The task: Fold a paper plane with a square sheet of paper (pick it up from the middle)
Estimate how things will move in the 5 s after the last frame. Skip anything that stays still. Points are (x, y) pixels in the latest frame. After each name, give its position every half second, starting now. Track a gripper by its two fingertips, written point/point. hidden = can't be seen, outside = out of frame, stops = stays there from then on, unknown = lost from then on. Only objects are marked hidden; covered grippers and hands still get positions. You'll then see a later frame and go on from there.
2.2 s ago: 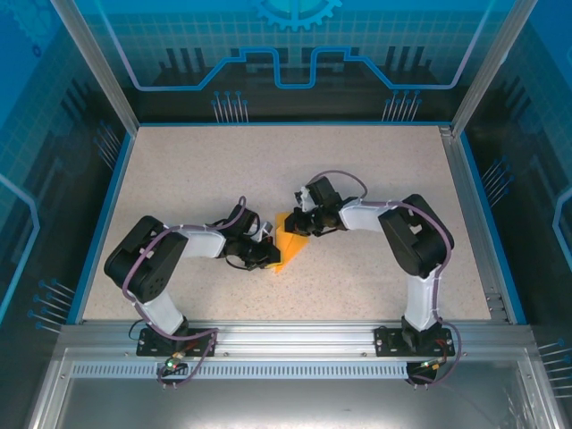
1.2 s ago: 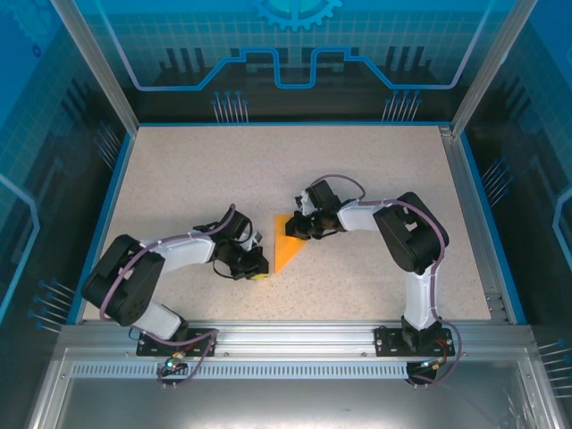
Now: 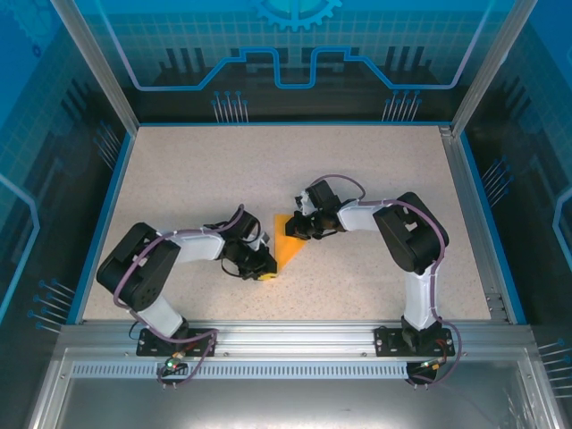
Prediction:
robot's left gripper: (273, 277)/(276, 276) (276, 260)/(280, 258) (282, 256)/(283, 256) (282, 257)/(283, 257) (282, 257)/(283, 257) (282, 257)/(283, 257) (282, 257)/(283, 257) (280, 261)/(281, 260) (278, 265)/(279, 265) stops
robot's right gripper: (286, 235)/(287, 235) (286, 235)/(287, 235) (286, 234)/(287, 235) (288, 230)/(289, 231) (283, 236)/(284, 236) (291, 224)/(292, 225) (299, 212)/(301, 213) (300, 201)/(302, 202) (291, 232)/(293, 232) (309, 213)/(311, 214) (288, 216)/(290, 216)

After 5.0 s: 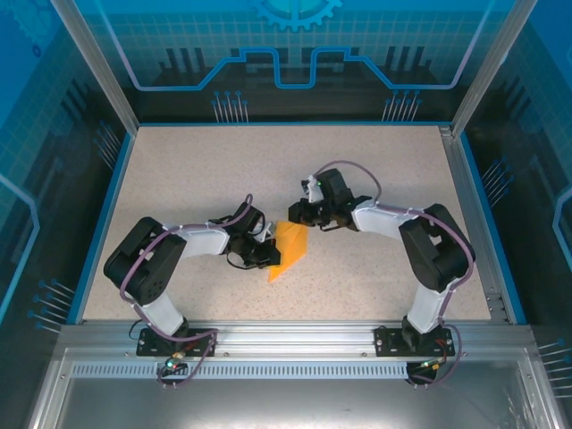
robot's left gripper: (279, 266)/(280, 266) (279, 266)/(280, 266) (281, 249)/(284, 247) (282, 257)/(286, 254) (271, 274)/(274, 272) (282, 262)/(287, 259) (277, 279)/(280, 277) (256, 287)/(260, 285) (252, 263)/(262, 256) (263, 238)/(275, 233) (269, 243)/(282, 239)
robot's right gripper: (288, 217)/(290, 217) (286, 240)/(287, 240) (286, 240)/(287, 240) (287, 240)/(288, 240) (287, 240)/(288, 240) (287, 240)/(288, 240) (287, 240)/(288, 240) (286, 240)/(288, 240) (289, 243)/(293, 243) (311, 221)/(326, 223) (309, 244)/(324, 250)

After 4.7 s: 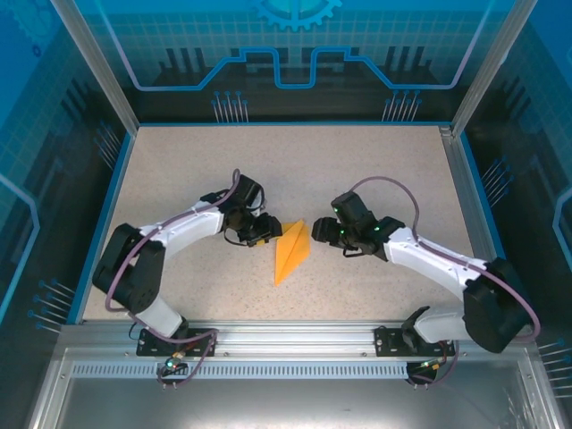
orange folded paper: (290, 248) (290, 248) (290, 248) (290, 248) (290, 248) (290, 248) (298, 246) (317, 241) (330, 237) (314, 236) (295, 244)
robot's left gripper: (267, 241)/(279, 236) (272, 242)/(283, 238) (273, 245)/(283, 241) (273, 248)/(281, 246) (273, 248)/(280, 246) (273, 248)/(280, 246) (273, 248)/(280, 246) (252, 233)/(263, 230) (226, 235)/(243, 226) (216, 239)/(235, 227) (212, 245)/(235, 229)
robot's right gripper: (317, 231)/(333, 236) (305, 248)/(318, 254) (300, 247)/(311, 253) (299, 247)/(310, 252) (292, 242)/(304, 248) (288, 236)/(299, 242) (288, 240)/(290, 241) (297, 222)/(298, 222) (327, 215)/(329, 214) (314, 224)/(315, 223) (284, 243)/(297, 237)

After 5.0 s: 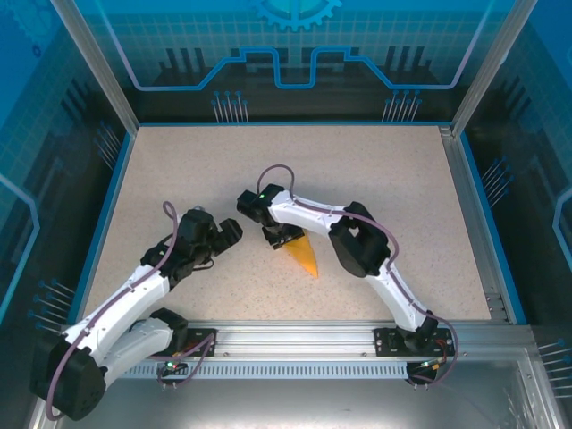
robot's left gripper: (212, 245)/(235, 229) (233, 249)/(255, 234) (243, 242)/(264, 225) (246, 245)/(267, 228) (247, 242)/(269, 227) (250, 243)/(271, 228) (254, 246)/(274, 230) (263, 249)/(283, 234) (272, 243)/(293, 229) (274, 249)/(293, 235) (276, 252)/(293, 238)
robot's right gripper: (285, 243)/(297, 237) (296, 220)/(307, 221) (295, 239)/(298, 240) (298, 240)/(301, 241) (297, 239)/(301, 241) (298, 238)/(301, 240) (306, 231)/(310, 234) (303, 249)/(306, 251) (309, 250)/(311, 252) stops

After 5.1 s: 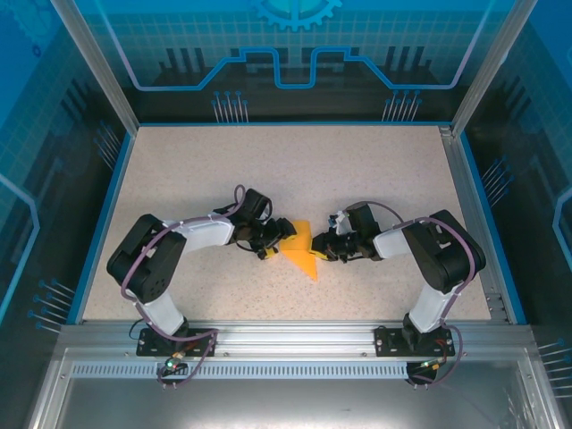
robot's left gripper: (277, 251)/(293, 238) (280, 251)/(294, 238) (282, 248)/(292, 235) (287, 240)/(296, 228) (290, 228)/(294, 221) (289, 226)/(290, 226) (286, 225)/(286, 225) (285, 227)/(285, 226) (285, 227)/(285, 226) (285, 227)/(285, 227) (270, 232)/(282, 219)
robot's right gripper: (309, 250)/(311, 252) (309, 250)/(311, 252) (309, 250)/(311, 252) (309, 250)/(311, 252) (308, 249)/(311, 252) (313, 244)/(320, 249) (308, 248)/(321, 245) (295, 269)/(306, 257) (300, 260)/(306, 253) (304, 258)/(306, 255) (300, 254)/(300, 253)

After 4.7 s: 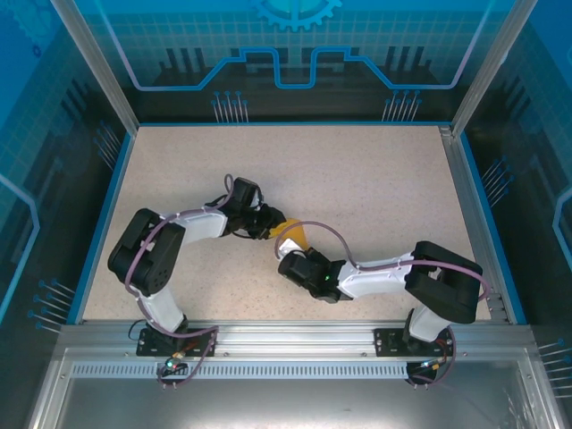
orange folded paper: (295, 241) (290, 238) (288, 237) (288, 238) (288, 238) (289, 239) (288, 238) stops
robot's left gripper: (280, 229)/(285, 224) (267, 233)/(279, 220) (264, 230)/(277, 216) (268, 233)/(279, 221) (273, 229)/(274, 228) (272, 229)/(273, 229) (272, 226)/(273, 225) (272, 228)/(274, 226) (252, 225)/(266, 212) (248, 233)/(263, 220) (255, 238)/(270, 226)

